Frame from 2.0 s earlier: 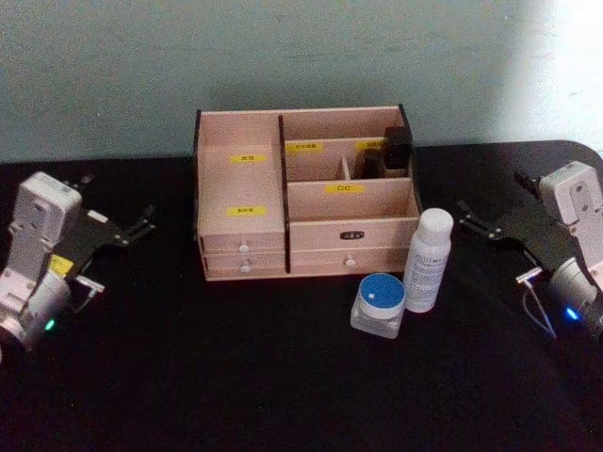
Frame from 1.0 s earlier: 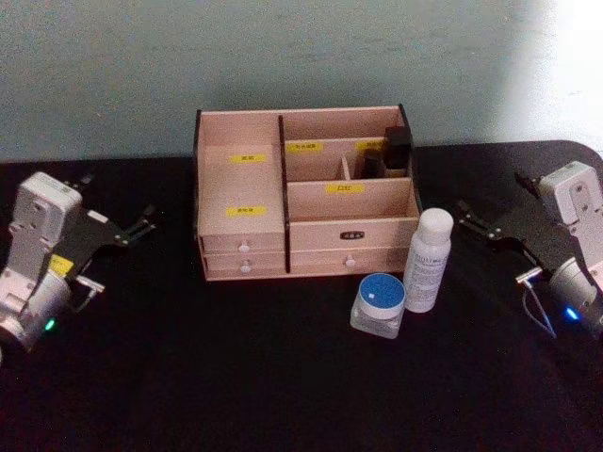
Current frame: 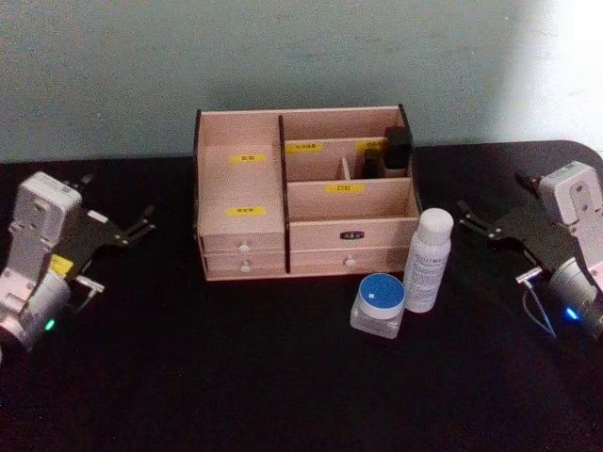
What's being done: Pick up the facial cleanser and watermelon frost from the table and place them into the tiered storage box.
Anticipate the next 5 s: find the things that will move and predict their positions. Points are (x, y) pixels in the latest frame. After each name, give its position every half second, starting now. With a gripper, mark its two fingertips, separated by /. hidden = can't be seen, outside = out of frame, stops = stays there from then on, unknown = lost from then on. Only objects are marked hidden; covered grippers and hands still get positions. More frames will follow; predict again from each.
white spray bottle: (427, 262) (427, 262) (427, 262) (427, 262) (427, 262) (427, 262) (427, 262) (427, 262) (429, 231) (431, 201) (424, 171)
robot's right gripper: (464, 202)/(519, 172) (464, 208)/(518, 177) (469, 248)/(523, 214) (450, 286)/(500, 252) (425, 270)/(473, 239) (408, 260)/(454, 230) (405, 259)/(451, 229) (411, 254)/(444, 232) (415, 251)/(442, 234) (431, 220)/(459, 201) (414, 155)/(443, 136)

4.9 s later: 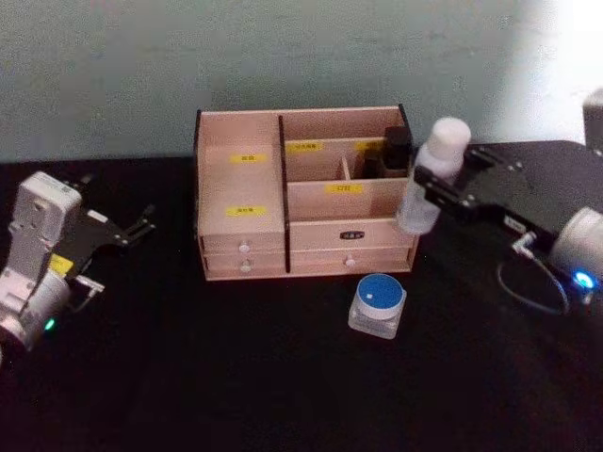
white spray bottle: (432, 176) (392, 151) (351, 127) (333, 125) (329, 138) (326, 151) (322, 156) (318, 156) stops
robot's right gripper: (421, 166)/(451, 146) (375, 123)/(403, 104) (330, 107)/(357, 89) (317, 108)/(343, 92) (312, 122)/(337, 106) (314, 142)/(338, 126) (314, 148)/(338, 132) (310, 150)/(342, 129) (306, 153)/(347, 127) (314, 152)/(356, 124) (342, 214)/(379, 178)

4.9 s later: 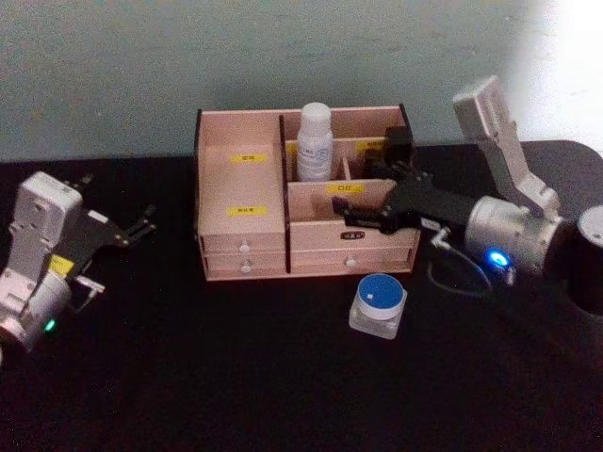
clear jar with blue lid: (377, 307) (377, 307) (377, 307) (377, 307) (377, 307) (377, 307) (376, 307) (376, 308) (372, 291) (347, 247) (318, 196)
robot's right gripper: (336, 198)/(374, 164) (360, 272)/(394, 233) (367, 303)/(399, 261) (369, 312)/(402, 270) (366, 315)/(398, 274) (366, 316)/(398, 275) (368, 311)/(395, 278) (370, 309)/(393, 280) (368, 297)/(390, 266) (353, 242)/(376, 210) (316, 195)/(340, 163)

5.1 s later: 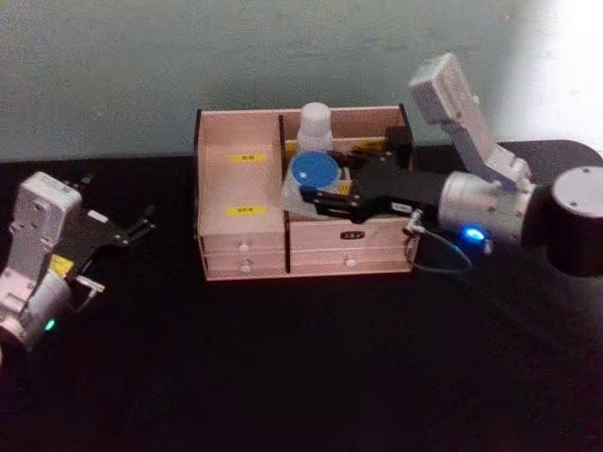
clear jar with blue lid: (312, 186) (267, 163) (247, 164) (244, 175) stops
robot's right gripper: (307, 188)/(330, 156) (260, 165)/(284, 135) (240, 166)/(263, 138) (237, 176)/(260, 149) (236, 177)/(262, 147) (233, 181)/(266, 143) (236, 148)/(271, 110) (278, 85)/(320, 47) (402, 65)/(455, 39) (438, 140)/(493, 118) (443, 187)/(497, 167)

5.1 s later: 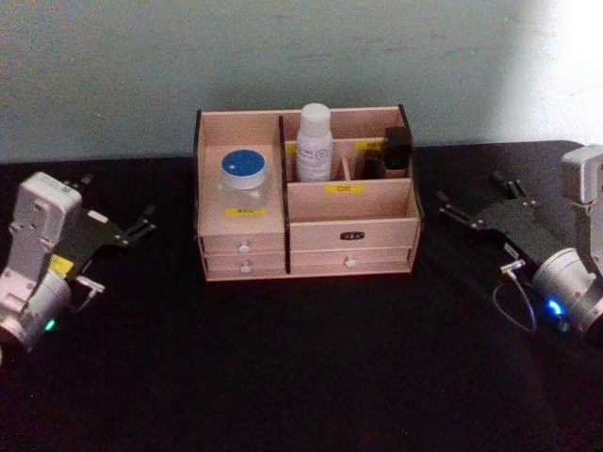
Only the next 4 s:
robot's right gripper: (442, 194)/(494, 174) (438, 209)/(489, 190) stops

